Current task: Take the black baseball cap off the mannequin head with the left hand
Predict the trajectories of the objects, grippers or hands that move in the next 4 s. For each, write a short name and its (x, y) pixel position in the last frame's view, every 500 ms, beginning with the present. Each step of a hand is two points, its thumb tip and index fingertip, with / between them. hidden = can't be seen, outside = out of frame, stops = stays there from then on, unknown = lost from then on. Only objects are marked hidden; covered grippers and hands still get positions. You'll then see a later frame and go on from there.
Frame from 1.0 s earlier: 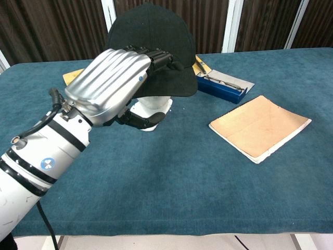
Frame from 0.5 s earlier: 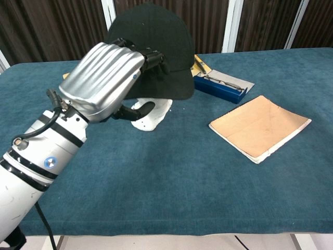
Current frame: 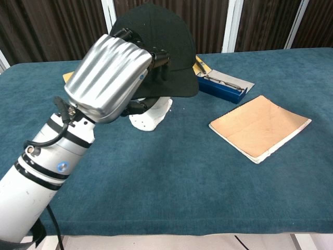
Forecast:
black baseball cap: (153, 49) (150, 44) (153, 34) (112, 0) (49, 0) (41, 67) (41, 109) (40, 116) (39, 124)
left robot hand: (158, 97)/(165, 78) (158, 91)/(157, 77) (154, 77)/(149, 65) (108, 24)/(103, 9) (47, 23)/(37, 11) (41, 97)/(39, 80) (44, 146)/(52, 104) outside outside

